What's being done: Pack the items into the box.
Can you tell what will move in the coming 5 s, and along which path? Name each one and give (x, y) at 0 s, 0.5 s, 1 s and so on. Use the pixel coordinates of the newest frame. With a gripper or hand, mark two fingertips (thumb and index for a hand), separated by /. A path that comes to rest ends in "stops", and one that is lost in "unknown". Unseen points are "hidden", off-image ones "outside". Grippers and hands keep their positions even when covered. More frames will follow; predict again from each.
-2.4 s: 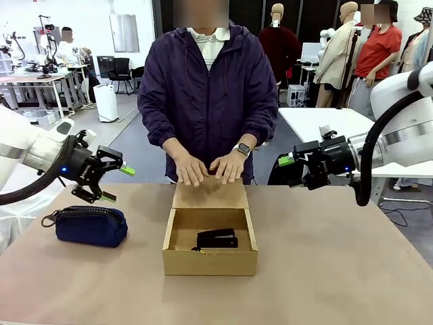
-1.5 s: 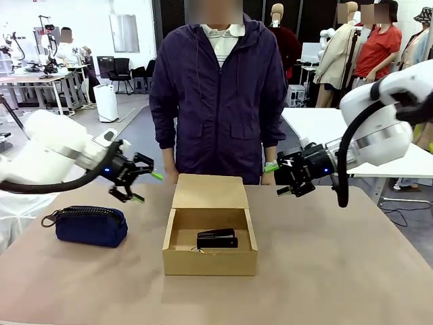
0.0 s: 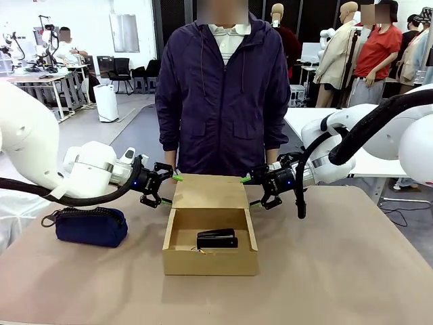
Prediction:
cardboard box with hinged lid: (210, 227) (210, 227) (210, 227) (210, 219) (210, 214) (210, 213) (210, 214) (210, 224) (214, 234) (214, 242) (214, 244)
robot's left gripper: (183, 181)/(173, 202) (183, 182)/(174, 201) (184, 185)/(178, 199) (187, 172)/(182, 186) (184, 165)/(181, 179) (183, 167)/(179, 181) (184, 165)/(180, 178) (183, 176)/(184, 182) (180, 204)/(184, 203) (174, 220)/(179, 214) (165, 217)/(173, 207)
robot's right gripper: (249, 205)/(240, 182) (248, 204)/(240, 184) (244, 199)/(238, 185) (240, 190)/(236, 176) (243, 177)/(240, 163) (242, 182)/(239, 169) (241, 182)/(238, 170) (239, 187)/(240, 185) (236, 197)/(239, 201) (235, 206)/(240, 212) (250, 207)/(259, 216)

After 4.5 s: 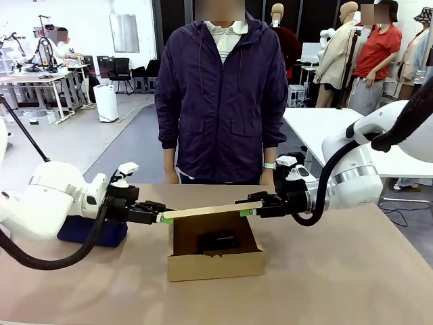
hand on the left: (179, 183)/(175, 191) (179, 183)/(176, 191) (179, 183)/(176, 191) (180, 183)/(176, 191) (181, 183)/(177, 191) (181, 183)/(178, 191) (180, 183)/(176, 191) (176, 183)/(172, 191) (176, 174)/(172, 181) (183, 177)/(177, 182) (184, 219)/(178, 225)
hand on the right: (260, 183)/(263, 191) (259, 183)/(262, 191) (259, 183)/(263, 191) (260, 183)/(263, 191) outside outside outside (262, 186)/(265, 193) (254, 177)/(258, 183) (244, 179)/(248, 185) (243, 220)/(246, 227)
robot's left gripper: (174, 220)/(179, 214) (165, 217)/(173, 207) (128, 188)/(130, 177) (159, 186)/(159, 172) (187, 235)/(190, 215) (190, 240)/(192, 220) (159, 180)/(162, 168) (101, 163)/(107, 179) (82, 175)/(86, 199) (85, 172)/(89, 195) (85, 172)/(89, 195)
robot's right gripper: (235, 206)/(240, 212) (250, 207)/(259, 216) (285, 195)/(291, 205) (245, 191)/(252, 205) (228, 221)/(232, 238) (228, 214)/(232, 230) (256, 184)/(260, 183) (309, 186)/(313, 162) (332, 191)/(335, 164) (327, 190)/(331, 163) (327, 190)/(331, 163)

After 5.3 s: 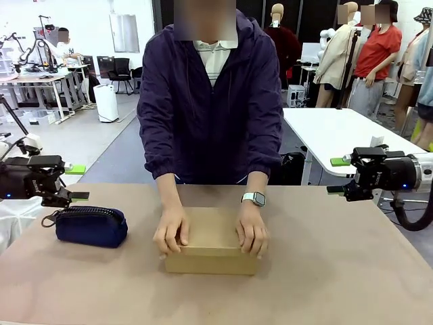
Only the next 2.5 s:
hand on the left: (185, 244)/(179, 251) (183, 244)/(178, 250) (181, 244)/(177, 249) (182, 191)/(180, 195) (172, 179)/(169, 185) (166, 187)/(163, 194)
hand on the right: (242, 244)/(245, 252) (242, 245)/(245, 252) (243, 246)/(245, 251) (243, 192)/(242, 196) (247, 179)/(249, 185) (249, 188)/(253, 195)

